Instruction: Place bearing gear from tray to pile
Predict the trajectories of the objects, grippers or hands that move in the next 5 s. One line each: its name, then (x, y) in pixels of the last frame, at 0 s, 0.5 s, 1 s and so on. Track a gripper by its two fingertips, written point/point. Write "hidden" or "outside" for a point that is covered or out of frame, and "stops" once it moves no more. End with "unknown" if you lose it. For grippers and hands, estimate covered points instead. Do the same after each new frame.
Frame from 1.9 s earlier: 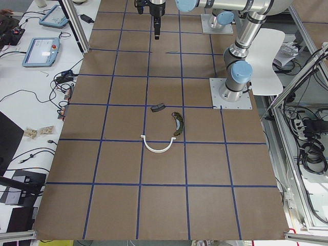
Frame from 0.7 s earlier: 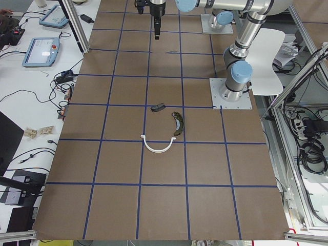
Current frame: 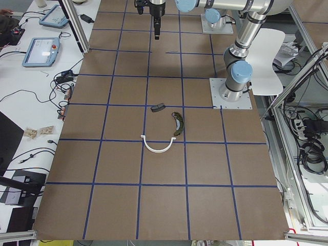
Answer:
robot's right gripper: outside outside outside outside outside outside outside outside outside outside (153, 16)/(154, 14)

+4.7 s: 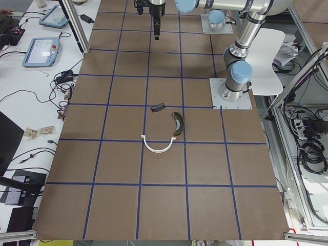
small black bearing gear: hidden hidden (152, 37) (152, 41) (152, 46) (152, 49) (152, 49) (152, 49) (151, 50) (149, 52) (148, 53)
robot's left gripper: (157, 40)/(157, 29) (156, 40)/(156, 30) (157, 41)/(156, 30) (157, 41)/(156, 30) (156, 41)/(156, 30) (153, 42)/(152, 32) (151, 43)/(149, 35) (152, 49)/(149, 41) (153, 52)/(151, 46) (153, 49)/(152, 48) (149, 52)/(149, 50)
robot's right gripper: (158, 0)/outside (153, 26)/(153, 25) (153, 39)/(154, 37) (153, 42)/(155, 38) (147, 30)/(150, 24) outside outside outside outside outside outside

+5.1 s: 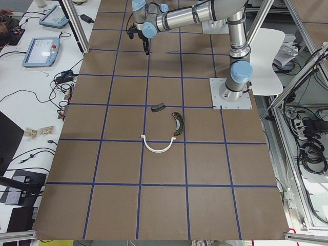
small black bearing gear: (147, 54) (150, 87) (153, 110) (153, 114) (154, 117) stops
robot's left gripper: (148, 55)/(148, 53) (150, 83)/(150, 81) (155, 116)/(156, 113) (154, 120)/(155, 116) (144, 114)/(147, 103) (138, 97)/(142, 85) (139, 83)/(141, 72) (141, 72)/(142, 62) (144, 66)/(144, 55) stops
robot's right gripper: outside outside outside outside outside outside (155, 5)/(154, 4) (151, 23)/(151, 22) (149, 40)/(149, 39) (147, 43)/(148, 39) (145, 22)/(146, 15)

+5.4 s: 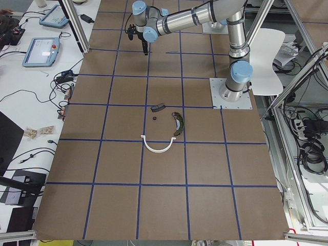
small black bearing gear: hidden (146, 51) (146, 51) (146, 54) (144, 65) (142, 76) (141, 87) (145, 99) (148, 110) (150, 120) (150, 120)
robot's left gripper: (147, 55)/(146, 46) (149, 53)/(148, 45) (147, 54)/(146, 46) (147, 53)/(146, 49) (145, 52)/(144, 50) (140, 64)/(141, 61) (142, 92)/(143, 90) (143, 116)/(144, 113) (147, 121)/(148, 118) (150, 121)/(151, 118) (150, 121)/(152, 116)

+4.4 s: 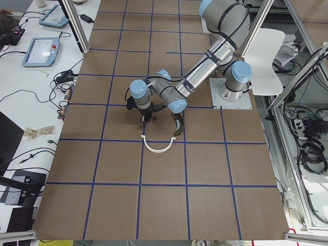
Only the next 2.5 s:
robot's left gripper: (149, 121)/(151, 118) (150, 121)/(152, 117) (146, 114)/(151, 103) (147, 80)/(149, 70) (154, 45)/(155, 34) (157, 41)/(158, 31)

